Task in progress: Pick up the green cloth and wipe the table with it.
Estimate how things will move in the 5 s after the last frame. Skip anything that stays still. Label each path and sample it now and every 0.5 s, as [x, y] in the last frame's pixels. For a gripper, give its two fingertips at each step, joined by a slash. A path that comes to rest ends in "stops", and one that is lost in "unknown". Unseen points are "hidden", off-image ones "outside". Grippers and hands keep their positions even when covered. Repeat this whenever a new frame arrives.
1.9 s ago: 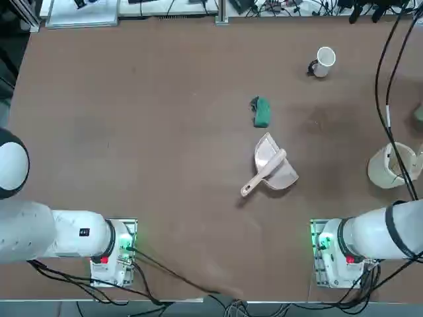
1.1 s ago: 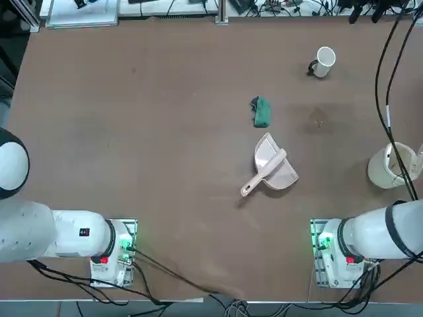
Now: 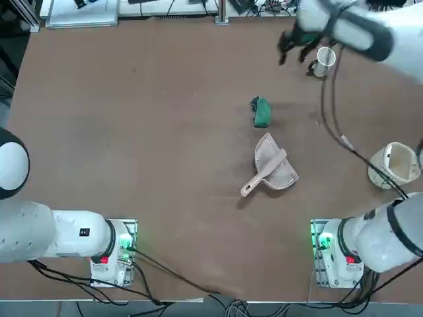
green cloth: [261, 112] [261, 112] [261, 112] [261, 112] [261, 113] [292, 104] [323, 95] [346, 105] [337, 116] [326, 116] [314, 116]
right gripper: [281, 64]/[301, 62] [256, 95]/[273, 92] [254, 106]/[271, 102] [256, 110]/[269, 108] [259, 112]/[266, 111] [291, 100]/[297, 99] [323, 88]/[328, 87] [344, 99]/[349, 99] [334, 111]/[339, 111] [323, 111]/[328, 111] [312, 111]/[317, 111]

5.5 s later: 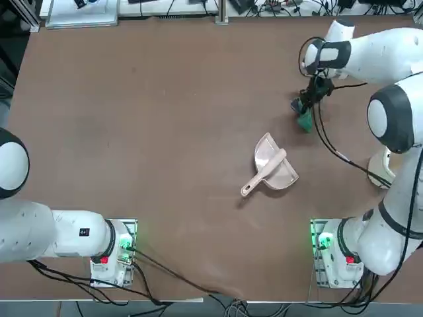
green cloth: [303, 116] [330, 119] [336, 121] [311, 120] [298, 119] [330, 122] [351, 123] [342, 121] [314, 116] [290, 113] [271, 111]
right gripper: [301, 112]/[306, 111] [327, 115]/[332, 115] [332, 117]/[337, 117] [307, 116]/[311, 116] [295, 116]/[299, 115] [326, 118]/[331, 118] [347, 120]/[351, 120] [336, 116]/[341, 117] [311, 110]/[315, 110] [287, 107]/[292, 107] [268, 105]/[274, 105]

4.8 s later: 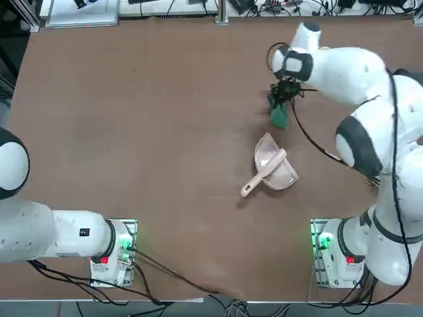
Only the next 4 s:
green cloth: [278, 112] [265, 110] stops
right gripper: [275, 106]/[280, 105] [261, 104]/[268, 104] [264, 102]/[278, 102] [281, 77]/[298, 77] [299, 53]/[318, 52] [317, 28]/[338, 27] [335, 20]/[356, 19] [353, 15]/[374, 14] [361, 13]/[383, 13]

